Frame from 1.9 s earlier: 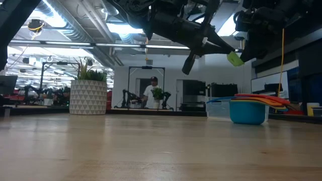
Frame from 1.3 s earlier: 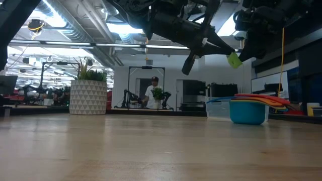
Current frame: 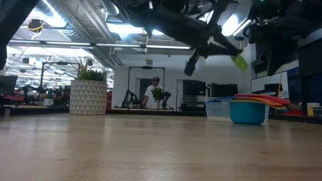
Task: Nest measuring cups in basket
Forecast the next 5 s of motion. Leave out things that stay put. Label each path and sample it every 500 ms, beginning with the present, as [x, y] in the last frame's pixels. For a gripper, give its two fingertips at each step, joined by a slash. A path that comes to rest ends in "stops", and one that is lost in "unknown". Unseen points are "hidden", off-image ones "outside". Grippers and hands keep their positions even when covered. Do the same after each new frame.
small green measuring cup: [240, 62] [247, 68] [246, 84] [244, 90] [246, 91] [242, 93] [241, 96] stops
robot's left gripper: [239, 52]/[239, 52] [249, 53]/[249, 53] [248, 73]/[248, 73] [244, 83]/[245, 82] [243, 85]/[246, 80] [237, 88]/[243, 80] [233, 91]/[239, 84] [224, 71]/[230, 65] [198, 94]/[204, 91] [199, 99]/[205, 97] [201, 103]/[207, 101]
robot's right gripper: [270, 79]/[270, 79] [274, 80]/[274, 81] [267, 80]/[266, 80] [263, 78]/[262, 79] [263, 79]/[262, 79] [263, 79]/[263, 79] [263, 79]/[263, 79] [267, 79]/[267, 80] [292, 101]/[292, 101] [284, 100]/[284, 100] [287, 112]/[287, 112]

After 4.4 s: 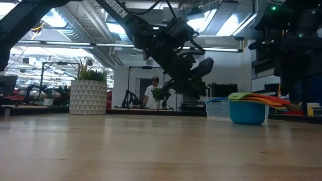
red measuring cup: [256, 99] [255, 99] [254, 99] [249, 99] [242, 99] [240, 99] stops
orange measuring cup: [254, 104] [253, 104] [252, 104] [246, 104] [239, 104] stops
yellow measuring cup: [253, 107] [252, 107] [251, 107] [245, 107] [239, 107] stops
large teal measuring cup: [249, 112] [248, 112] [247, 112] [242, 112] [238, 112] stops
robot's left gripper: [200, 97]/[206, 94] [200, 104]/[206, 102] [206, 104]/[212, 102] [217, 105]/[224, 101] [222, 104]/[229, 99] [221, 103]/[228, 98] [219, 102]/[225, 97] [218, 102]/[228, 92] [217, 100]/[229, 85] [222, 92]/[232, 71] [223, 104]/[236, 83]
robot's right gripper: [285, 100]/[285, 100] [286, 109]/[286, 109] [280, 116]/[280, 116] [265, 111]/[265, 112] [249, 105]/[249, 105] [263, 106]/[263, 107] [268, 91]/[268, 91] stops

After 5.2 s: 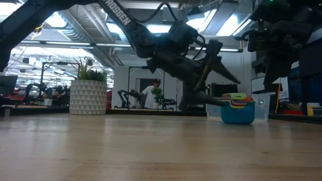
small green measuring cup: [237, 97] [237, 97] [236, 97] [233, 97] [229, 97] [229, 96] [226, 96] [233, 61] [220, 56] [226, 66] [232, 80]
red measuring cup: [239, 99] [239, 99] [237, 99] [233, 99] [229, 99] [229, 98] [226, 98] [232, 63] [220, 58] [226, 68] [231, 83]
blue measuring cup: [233, 102] [233, 102] [231, 102] [228, 102] [225, 102] [226, 101] [224, 100] [231, 65] [219, 60] [225, 70] [230, 85]
orange measuring cup: [238, 104] [238, 104] [235, 104] [232, 104] [228, 104] [227, 103] [225, 103] [232, 66] [220, 61] [225, 71] [230, 86]
yellow measuring cup: [237, 107] [237, 107] [235, 107] [232, 107] [228, 107] [227, 106] [224, 106] [231, 69] [219, 63] [225, 73] [230, 89]
large teal measuring cup: [237, 112] [237, 112] [235, 112] [230, 112] [226, 112] [226, 111] [222, 110] [230, 73] [218, 66] [223, 77] [228, 93]
robot's left gripper: [225, 105]/[238, 84] [234, 110]/[245, 87] [236, 110]/[247, 87] [234, 111]/[246, 89] [235, 110]/[245, 91] [237, 107]/[243, 95] [237, 104]/[241, 97] [240, 65]/[241, 59] [228, 54]/[229, 49] [232, 67]/[233, 61] [241, 81]/[242, 75]
robot's right gripper: [266, 89]/[266, 90] [264, 96]/[264, 96] [258, 111]/[258, 111] [245, 112]/[245, 112] [244, 108]/[244, 108] [248, 93]/[248, 94] [252, 87]/[252, 87] [255, 77]/[255, 77] [251, 66]/[251, 66] [248, 63]/[248, 64] [248, 64]/[248, 64]

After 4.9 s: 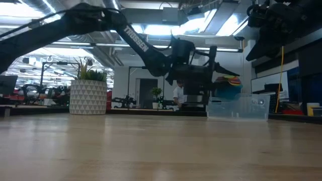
small green measuring cup: [231, 79] [233, 86] [233, 86] [233, 86] [233, 87] [233, 88] [231, 89] [229, 90] [225, 90] [223, 92] [222, 93]
red measuring cup: [231, 81] [233, 89] [233, 89] [233, 89] [233, 90] [233, 92] [231, 93] [230, 93] [226, 94] [224, 95] [223, 96]
blue measuring cup: [229, 83] [232, 91] [232, 92] [232, 92] [232, 93] [233, 95] [232, 96] [230, 96] [227, 96] [225, 97] [223, 98]
orange measuring cup: [230, 85] [232, 93] [232, 93] [232, 93] [232, 94] [233, 96] [232, 97] [231, 97] [227, 98] [225, 99] [223, 99]
yellow measuring cup: [229, 87] [231, 95] [231, 96] [231, 96] [232, 97] [232, 99] [232, 100] [231, 100] [228, 101] [225, 102] [223, 102]
large teal measuring cup: [228, 91] [230, 99] [230, 101] [230, 101] [231, 102] [232, 104] [232, 105] [231, 105] [229, 105] [227, 106] [225, 106]
clear plastic basket: [237, 108] [229, 107] [227, 107] [227, 107] [227, 107] [227, 107] [228, 107] [229, 107] [227, 107] stops
robot's left gripper: [238, 80]/[239, 74] [242, 90]/[243, 85] [242, 90]/[243, 85] [242, 90]/[243, 84] [243, 90]/[244, 84] [241, 94]/[243, 85] [238, 97]/[240, 87] [237, 95]/[239, 86] [232, 99]/[234, 90] [231, 100]/[234, 91] [228, 103]/[232, 95]

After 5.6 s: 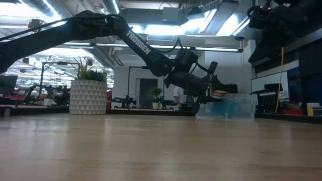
small green measuring cup: [221, 94] [221, 94] [219, 94] [217, 95] [216, 95] [217, 94] [222, 87] [227, 85] [226, 86] [225, 87] [224, 88]
red measuring cup: [221, 96] [221, 96] [218, 96] [216, 97] [215, 98] [216, 96] [221, 90] [226, 88] [226, 89] [225, 90] [224, 91]
blue measuring cup: [221, 99] [221, 99] [218, 99] [216, 100] [215, 100] [215, 98] [219, 93] [225, 90] [225, 91] [224, 93] [223, 94]
orange measuring cup: [221, 100] [221, 100] [217, 100] [215, 101] [214, 101] [215, 100] [219, 94] [225, 92] [225, 93] [224, 94] [223, 95]
yellow measuring cup: [221, 102] [221, 102] [217, 103] [215, 103] [214, 104] [214, 102] [218, 97] [224, 95] [225, 96] [224, 97] [223, 98]
large teal measuring cup: [223, 106] [223, 106] [217, 107] [214, 107] [213, 108] [213, 106] [217, 101] [223, 99] [224, 100] stops
clear plastic basket: [225, 107] [225, 107] [225, 107] [224, 107] [223, 107] [222, 107] [222, 107] [221, 107] [220, 107] stops
robot's left gripper: [227, 104]/[231, 96] [228, 104]/[232, 96] [223, 102]/[228, 94] [221, 104]/[226, 97] [220, 103]/[225, 96] [221, 102]/[225, 96] [229, 92]/[231, 87] [233, 87]/[235, 82] [230, 95]/[233, 90] stops

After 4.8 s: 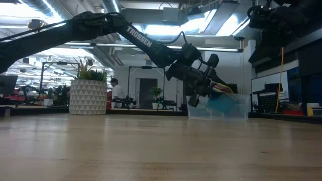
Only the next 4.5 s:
robot's right gripper: [251, 66]/[250, 66] [251, 66]/[250, 66] [244, 64]/[244, 64] [236, 64]/[237, 65] [236, 85]/[239, 85] [235, 100]/[239, 101] [230, 92]/[234, 93] [232, 96]/[235, 98] [232, 101]/[236, 102] [234, 103]/[235, 103]

